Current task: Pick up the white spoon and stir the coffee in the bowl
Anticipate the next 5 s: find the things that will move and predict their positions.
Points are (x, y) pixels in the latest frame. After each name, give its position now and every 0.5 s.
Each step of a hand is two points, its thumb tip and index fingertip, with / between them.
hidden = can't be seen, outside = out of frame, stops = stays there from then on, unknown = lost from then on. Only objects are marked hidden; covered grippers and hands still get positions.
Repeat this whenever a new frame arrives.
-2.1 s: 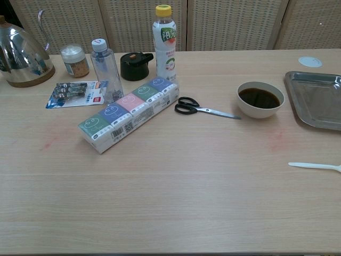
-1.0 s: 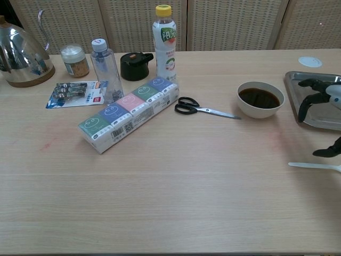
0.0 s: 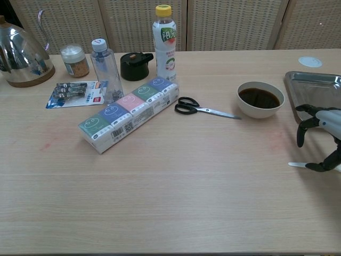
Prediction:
white plastic spoon: (326, 167) (326, 167) (326, 167) (326, 167) (324, 165) (323, 158) (322, 134) (308, 82) (266, 54) (247, 65) (251, 74)
black and silver robot hand: (307, 166)/(300, 146) (302, 164)/(295, 151) (299, 167)/(293, 155) (299, 169)/(293, 158) (300, 169)/(296, 160) (301, 164)/(298, 158) (302, 135)/(299, 128) (292, 74)/(290, 66) (254, 39)/(252, 32) (237, 47)/(235, 42) (242, 59)/(241, 54)

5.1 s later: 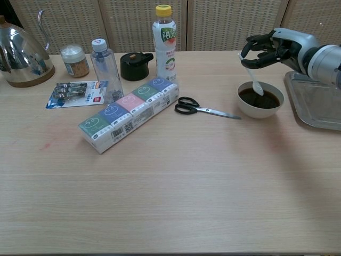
white plastic spoon: (252, 76) (248, 84) (253, 83) (261, 87) (255, 91) (255, 85) (261, 88) (258, 90) (257, 87) (268, 85) (265, 90)
black and silver robot hand: (243, 62)/(242, 56) (239, 71)/(239, 66) (245, 71)/(245, 66) (252, 75)/(251, 69) (247, 80)/(246, 74) (250, 74)/(250, 68) (258, 77)/(258, 71) (254, 81)/(254, 74) (252, 78)/(252, 72) (266, 72)/(266, 66) (264, 80)/(264, 74)

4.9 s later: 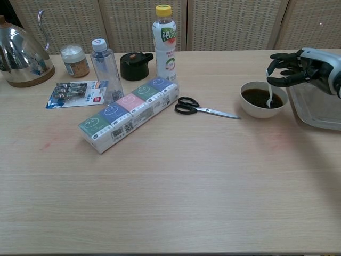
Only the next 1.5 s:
white plastic spoon: (270, 90) (249, 91) (262, 87) (262, 96)
black and silver robot hand: (269, 79)/(269, 74) (245, 83)/(245, 78) (259, 76)/(259, 71) (265, 84)/(263, 68)

